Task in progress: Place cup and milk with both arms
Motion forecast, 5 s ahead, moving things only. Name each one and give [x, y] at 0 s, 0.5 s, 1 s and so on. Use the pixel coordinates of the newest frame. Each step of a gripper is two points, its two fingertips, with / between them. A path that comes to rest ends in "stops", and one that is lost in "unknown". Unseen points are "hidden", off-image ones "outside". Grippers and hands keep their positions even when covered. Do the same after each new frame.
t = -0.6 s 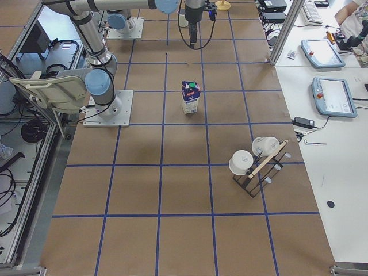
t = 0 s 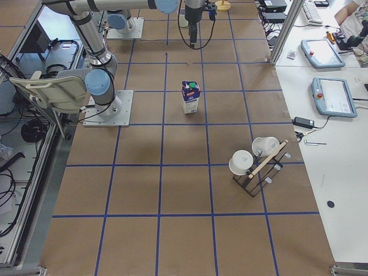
white cup: [183, 19] [183, 19] [183, 19] [183, 19] [183, 19] [183, 19] [183, 19] [183, 19] [186, 20] [189, 22] [193, 23]
right gripper: [193, 47]/[193, 43] [193, 47]/[193, 43] [193, 48]/[193, 44] [193, 48]/[193, 44] [192, 50]/[192, 46] [194, 61]/[194, 56] [197, 74]/[197, 69] [200, 88]/[200, 82] [198, 91]/[198, 85] [195, 92]/[195, 87] [193, 94]/[192, 88]
left gripper: outside outside outside outside outside outside outside [183, 17]/[183, 13] [186, 20]/[186, 15] [190, 22]/[190, 18] [193, 25]/[193, 20]

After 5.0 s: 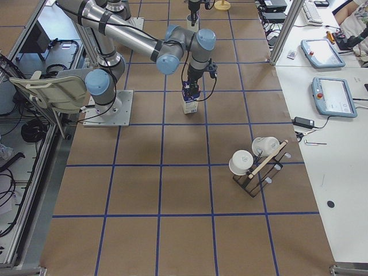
blue and white milk carton: [191, 97] [194, 95] [197, 93] [201, 86] [204, 77] [208, 69] [207, 65] [207, 63] stops
white cup: [193, 23] hidden hidden hidden hidden [202, 56] stops
right gripper: [193, 94]/[192, 88] [195, 90]/[195, 85] [198, 87]/[198, 82] [202, 79]/[201, 74] [205, 69]/[205, 65] [209, 60]/[209, 56] [208, 56]/[208, 52] [208, 54]/[208, 50] [207, 54]/[207, 49] [207, 54]/[207, 49] [205, 52]/[205, 47]
left gripper: [193, 25]/[193, 20] [200, 33]/[200, 28] [206, 40]/[206, 36] [207, 46]/[207, 41] [205, 50]/[205, 46] [203, 54]/[203, 49] [203, 52]/[203, 47] [203, 48]/[203, 44] [204, 43]/[204, 39] [205, 38]/[205, 34] outside

